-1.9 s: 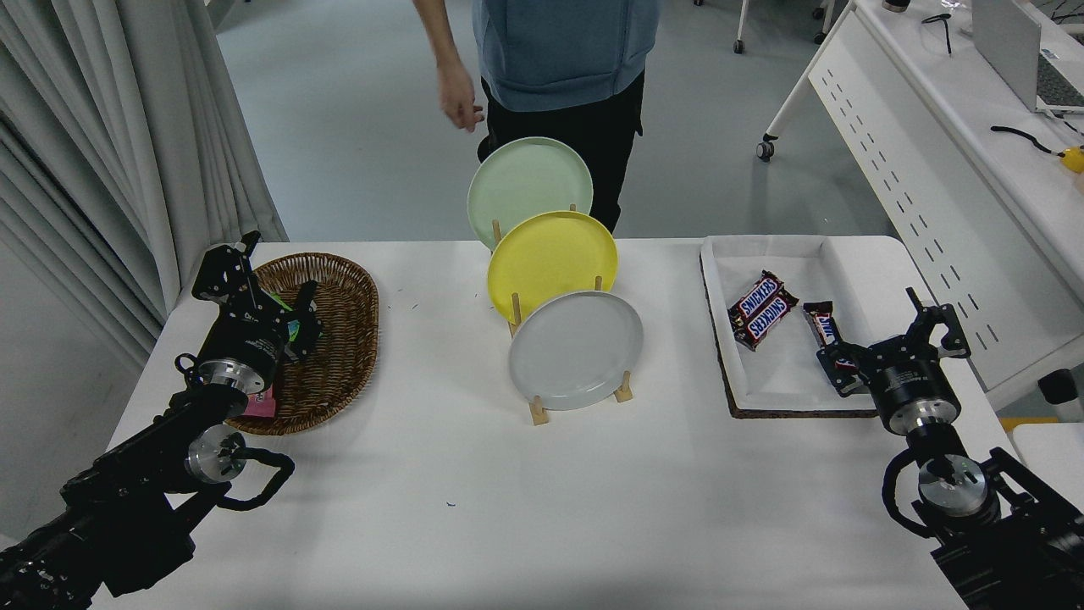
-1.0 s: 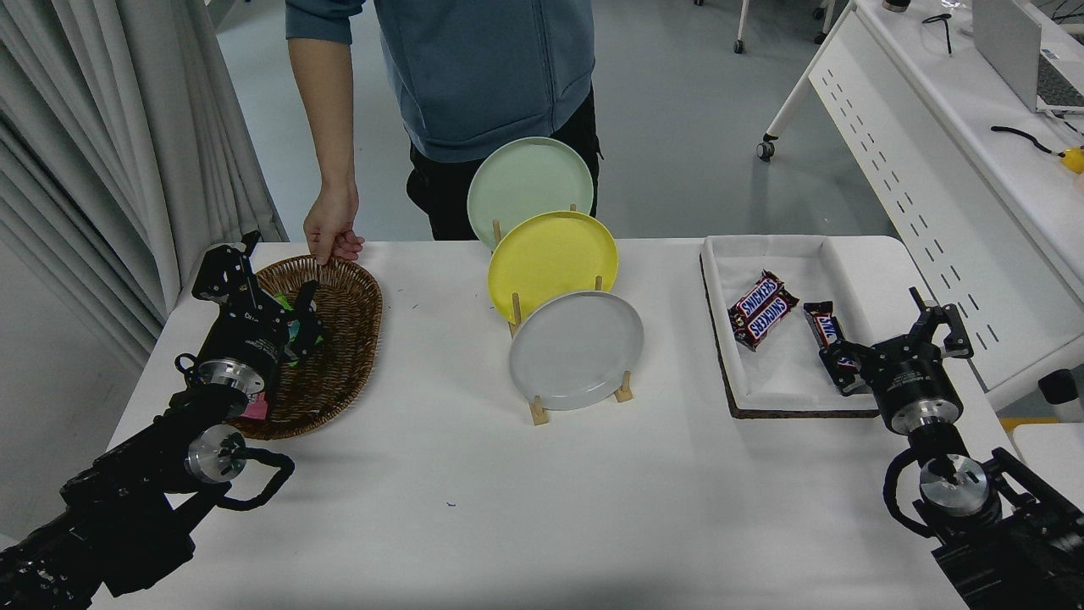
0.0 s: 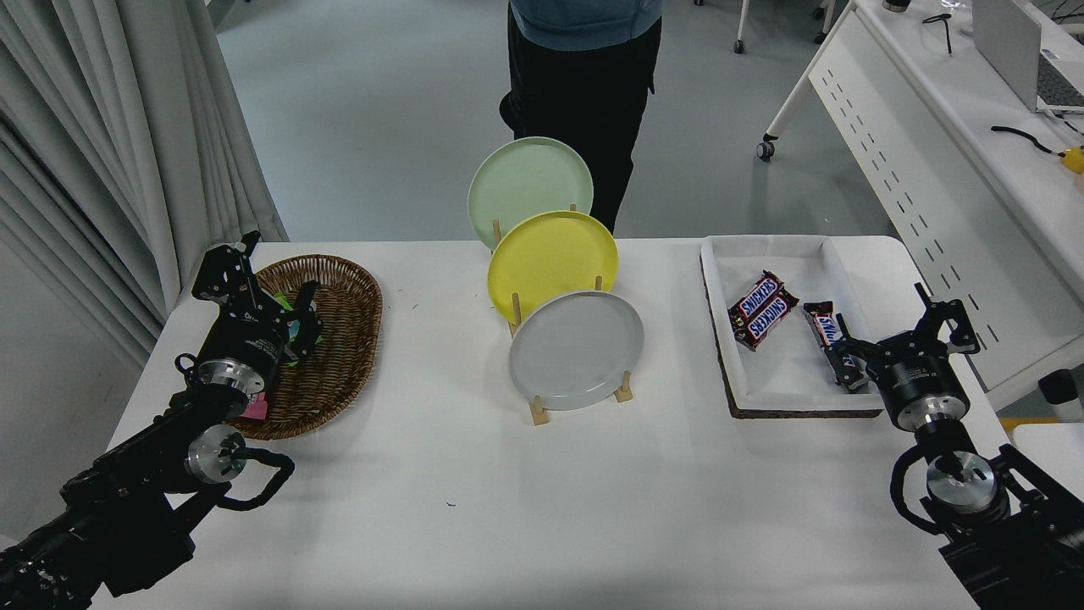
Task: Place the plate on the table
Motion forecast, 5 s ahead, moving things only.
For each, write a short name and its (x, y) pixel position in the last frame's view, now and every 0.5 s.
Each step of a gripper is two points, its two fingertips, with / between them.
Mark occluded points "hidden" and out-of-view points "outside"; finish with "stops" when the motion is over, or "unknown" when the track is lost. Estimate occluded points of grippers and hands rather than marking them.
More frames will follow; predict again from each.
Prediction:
robot's right gripper: (924, 290)/(851, 317) (942, 253)/(878, 296) (953, 185)/(915, 248) (881, 177)/(863, 245) (860, 160)/(838, 230) (816, 216)/(800, 285) (800, 233)/(784, 304) (733, 238)/(727, 313) (655, 216)/(649, 293) (606, 219)/(606, 294) (608, 236)/(606, 308)

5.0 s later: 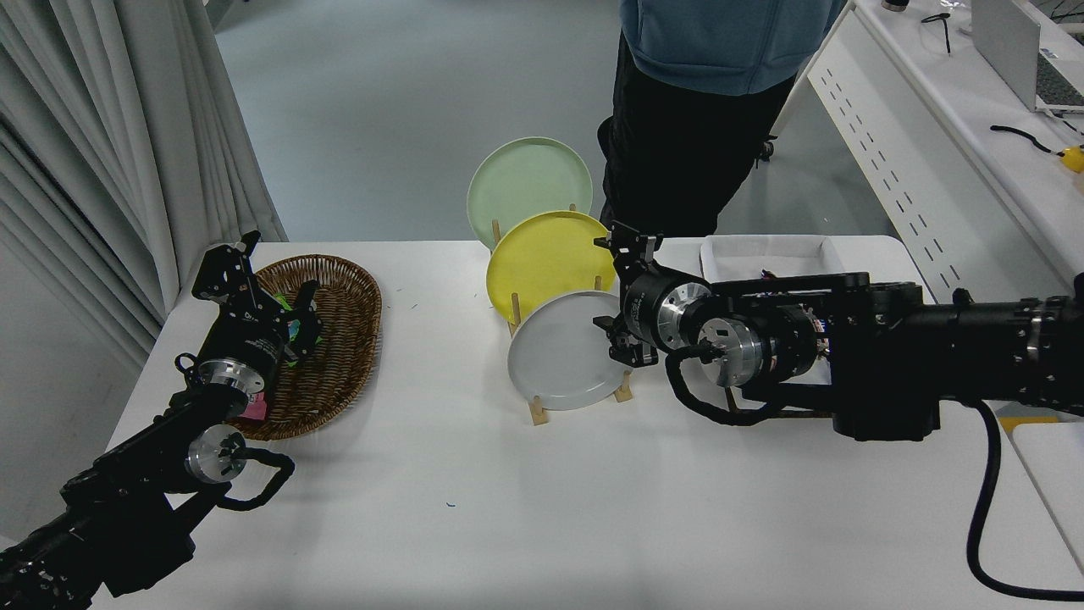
robot's right gripper: (608, 236)/(607, 308) (592, 231)/(591, 302) (591, 218)/(589, 288) (589, 235)/(588, 297) (588, 246)/(587, 296) (582, 255)/(581, 305) (584, 262)/(583, 297) (593, 269)/(592, 293) (592, 272)/(591, 295) (601, 264)/(600, 282) (602, 285)/(602, 285)

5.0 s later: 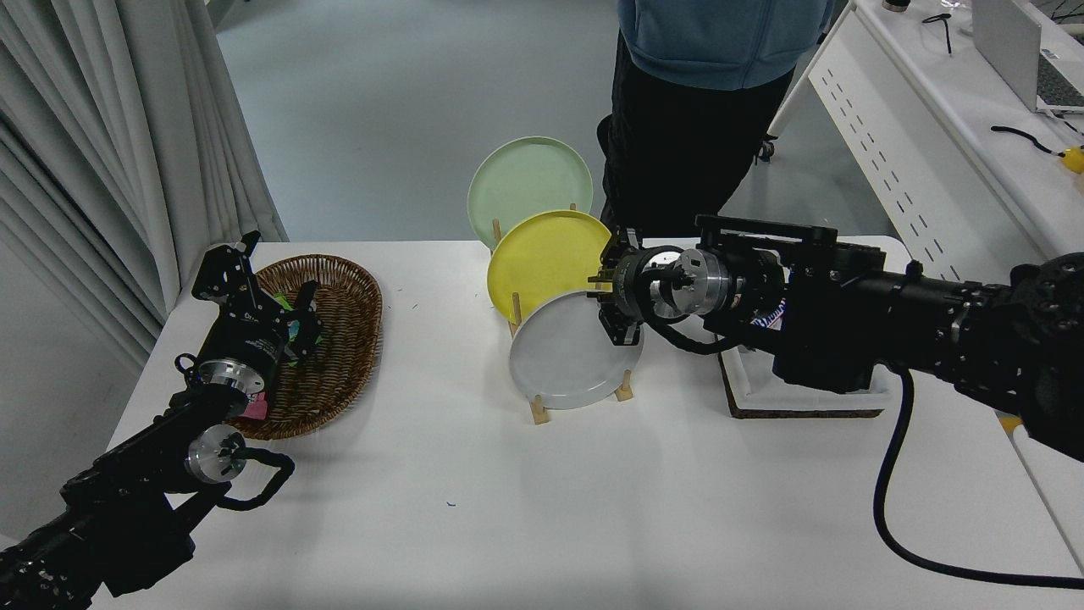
grey plate: (576, 349) (574, 352) (577, 280) (564, 234) (544, 271) (519, 378) (509, 457) (526, 530) (531, 519) (533, 508) (525, 499)
pale green plate: (530, 195) (515, 207) stops
robot's right gripper: (602, 286)/(602, 286) (595, 286)/(595, 286) (603, 206)/(603, 206) (600, 152)/(600, 152) (590, 200)/(590, 200) (569, 316)/(569, 316) (560, 396)/(560, 396) (573, 468)/(573, 468) (580, 468)/(580, 468) (594, 453)/(594, 453) (588, 451)/(588, 451)

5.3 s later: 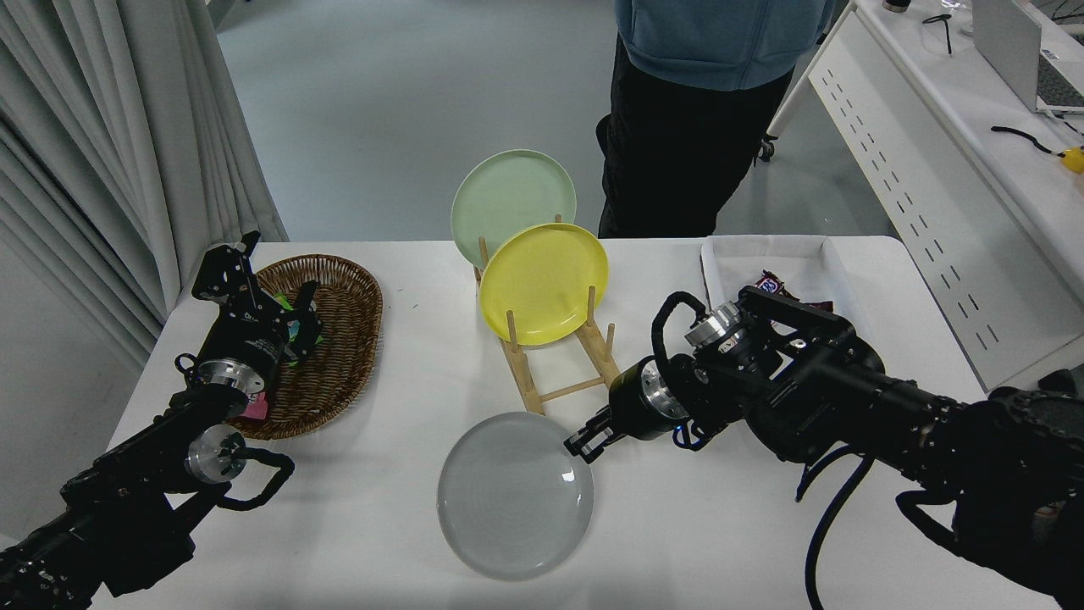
grey plate: (515, 495) (512, 522) (515, 510) (520, 510) (522, 521) stops
robot's right gripper: (579, 453)/(579, 453) (576, 481)/(576, 481) (580, 471)/(580, 471) (598, 458)/(573, 480) (620, 442)/(577, 478) (604, 427)/(563, 466) (571, 369)/(533, 417) (567, 293)/(532, 348) (526, 159)/(492, 227) (657, 27)/(608, 101) (740, 78)/(685, 144)

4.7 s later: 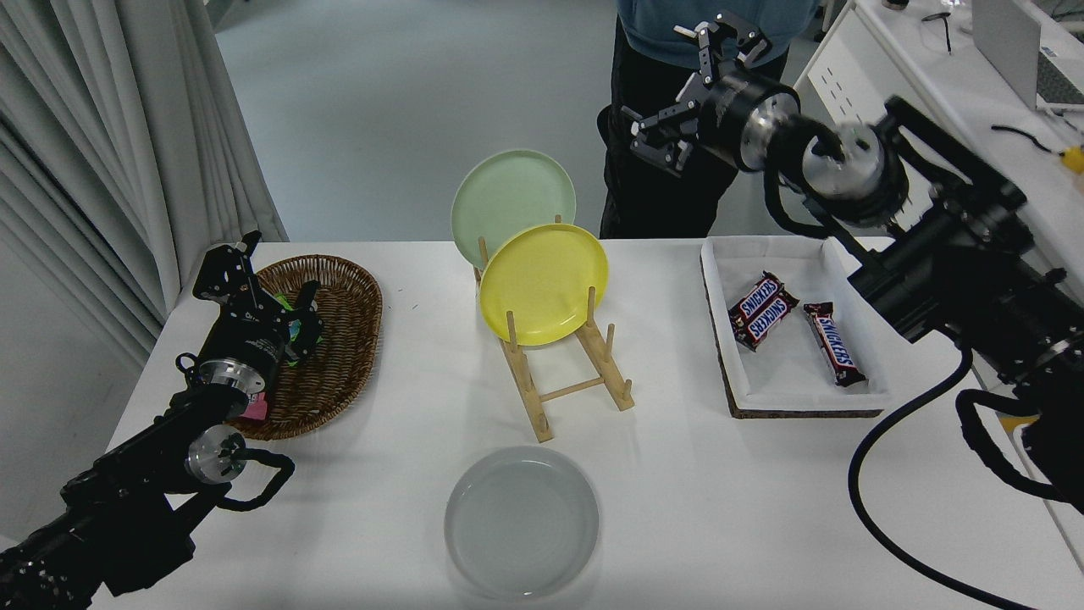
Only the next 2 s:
robot's right gripper: (696, 37)/(645, 108) (767, 117)/(714, 181) (818, 223)/(759, 268) (833, 265)/(770, 301) (833, 287)/(772, 324)

